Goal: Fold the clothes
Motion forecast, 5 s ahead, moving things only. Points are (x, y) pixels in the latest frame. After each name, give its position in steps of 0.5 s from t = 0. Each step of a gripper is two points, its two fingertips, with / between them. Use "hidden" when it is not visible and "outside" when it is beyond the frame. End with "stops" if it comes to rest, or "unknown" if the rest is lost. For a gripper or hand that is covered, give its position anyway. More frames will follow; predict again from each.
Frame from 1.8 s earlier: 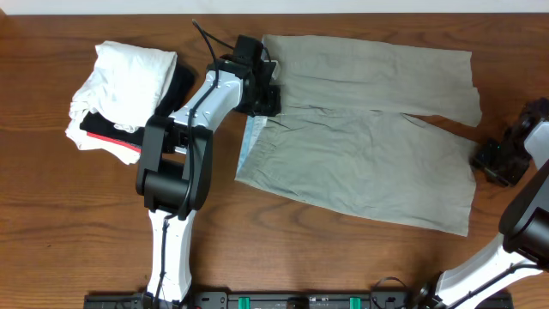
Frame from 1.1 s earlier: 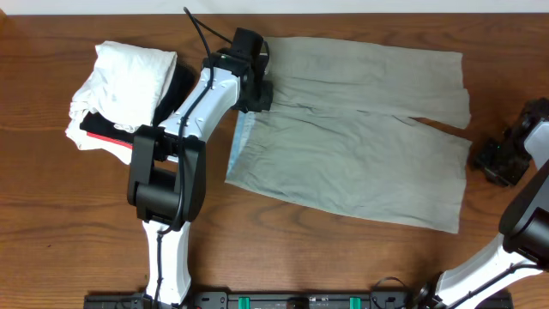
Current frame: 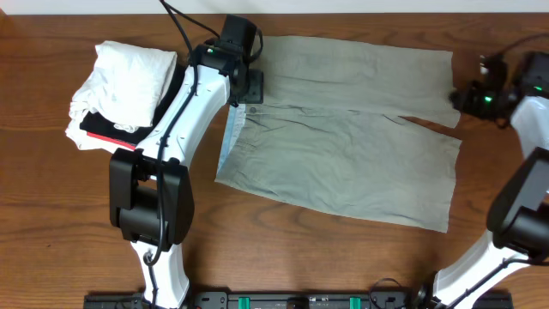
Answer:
robot's left gripper: (230, 93)/(255, 93) (224, 124)/(240, 124) (206, 145)/(221, 143) (211, 157)/(225, 154) (225, 163)/(235, 161) (223, 179)/(233, 177) (233, 190)/(243, 189) (240, 194)/(250, 193) (216, 153)/(258, 149) stops
robot's right gripper: (449, 95)/(449, 95) (441, 103)/(441, 103) (471, 75)/(481, 79) (469, 149)/(469, 149) (441, 178)/(441, 178) (447, 178)/(447, 178) (454, 163)/(454, 163) (467, 128)/(473, 131) (464, 130)/(503, 154) stops

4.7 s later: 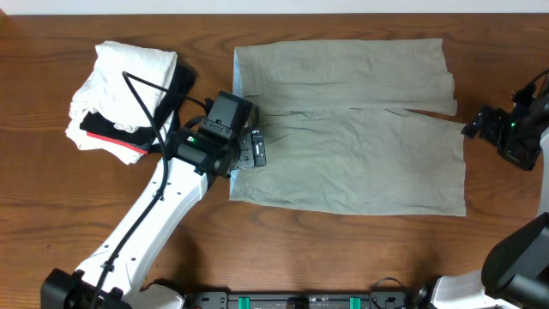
robot's left gripper: (214, 153)/(257, 148) (214, 153)/(257, 148) (214, 153)/(257, 148) (214, 153)/(257, 148) (216, 149)/(258, 145) (215, 149)/(258, 145) (215, 149)/(258, 145) (216, 148)/(259, 143) (215, 171)/(247, 166) (224, 192)/(253, 187) (231, 198)/(250, 195)
robot's right gripper: (464, 130)/(503, 154) (464, 130)/(503, 154) (464, 130)/(503, 154) (468, 121)/(506, 144) (460, 173)/(481, 190) (447, 206)/(464, 222) (451, 198)/(463, 210) (457, 201)/(457, 201) stops

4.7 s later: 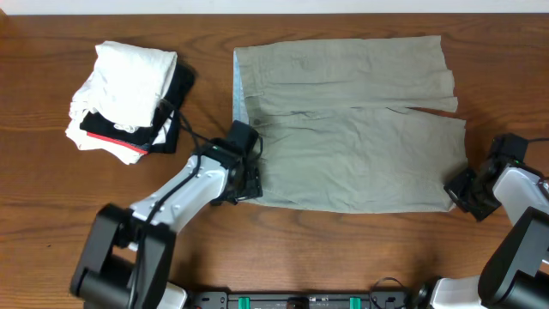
khaki shorts: (347, 126) (346, 127) (343, 134) (339, 145) (332, 160) (334, 146) (332, 123) (327, 120) (321, 118) (312, 114) (309, 114)
robot's left gripper: (226, 196)/(254, 191) (242, 198)/(246, 197) (240, 204)/(241, 204) (231, 213)/(232, 212) (231, 231)/(232, 230) (228, 202)/(230, 202) (210, 148)/(211, 148) (203, 119)/(204, 119) (200, 111)/(200, 110) (181, 115)/(199, 105) (183, 100)/(203, 91)
robot's right gripper: (456, 202)/(456, 202) (456, 202)/(456, 202) (455, 211)/(455, 211) (465, 211)/(465, 211) (474, 204)/(474, 204) (486, 168)/(486, 168) (469, 112)/(469, 112) (447, 78)/(447, 78) (423, 72)/(423, 72) (408, 68)/(415, 73) (386, 63)/(414, 72)

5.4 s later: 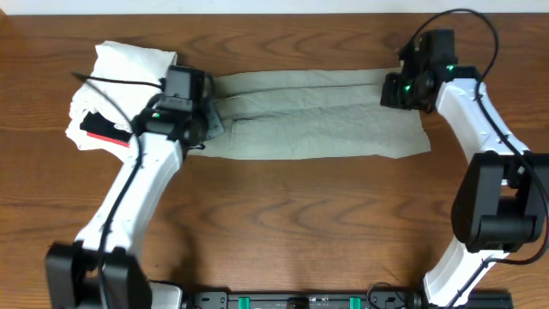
khaki shorts: (309, 114) (309, 114) (338, 132) (346, 136) (353, 138) (353, 138) (353, 138) (351, 134) stops
robot's left gripper: (206, 125)/(207, 125) (218, 132)/(219, 131) (226, 134)/(227, 134) (240, 131)/(241, 131) (243, 143)/(243, 143) (243, 143)/(243, 143) (243, 143)/(243, 143) (243, 143)/(243, 143) (257, 134)/(258, 134) (271, 148)/(272, 148) (271, 148)/(272, 148)
robot's right gripper: (383, 98)/(383, 98) (382, 123)/(382, 123) (418, 158)/(418, 158) (420, 159)/(420, 159) (369, 136)/(369, 136) (329, 130)/(329, 130) (325, 138)/(325, 138) (324, 132)/(324, 132) (325, 131)/(325, 131) (325, 132)/(325, 132) (321, 114)/(321, 114)

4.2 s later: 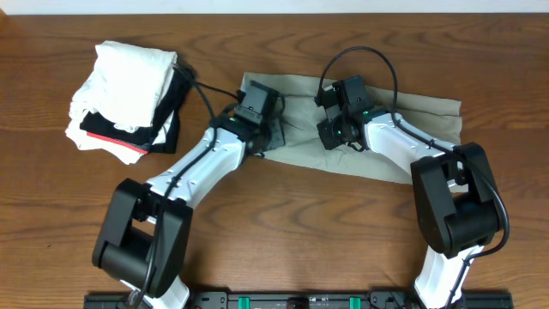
robot's left gripper: (270, 136)/(271, 136) (271, 148)/(272, 148) (271, 148)/(272, 148) (272, 147)/(272, 147) (287, 94)/(288, 94) (288, 91)/(289, 91) (270, 89)/(271, 89) (261, 72)/(262, 72) (252, 123)/(253, 122) (247, 139)/(248, 139) (229, 111)/(248, 109)
robot's right gripper: (325, 132)/(325, 132) (324, 129)/(324, 129) (325, 103)/(325, 103) (349, 77)/(357, 76) (369, 96)/(369, 96) (355, 97)/(355, 97) (355, 95)/(359, 94) (395, 106)/(410, 108) (404, 164)/(406, 165) (419, 185)/(419, 185) (440, 147)/(464, 157)

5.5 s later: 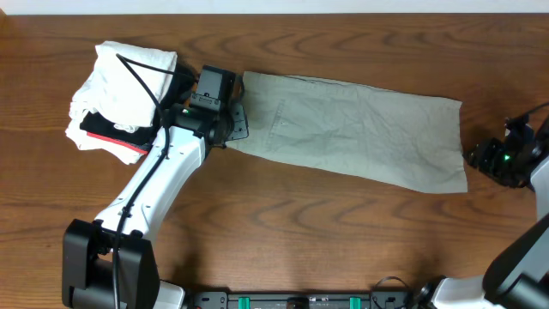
robot's left gripper: (222, 124)/(241, 122) (222, 125)/(241, 123) (222, 125)/(241, 123) (277, 123)/(278, 123) (321, 170)/(321, 170) (341, 161)/(342, 161) (342, 164)/(343, 165) (340, 167)/(341, 168) (350, 144)/(351, 144) (342, 155)/(342, 155) (359, 123)/(360, 123)
robot's right gripper: (465, 153)/(481, 163) (449, 151)/(460, 160) (443, 154)/(444, 154) (446, 155)/(446, 155) (447, 159)/(447, 159) (446, 159)/(447, 160) (440, 159)/(441, 159) (440, 159)/(440, 159) (446, 149)/(446, 149) (441, 150)/(441, 150) (440, 150)/(440, 150)

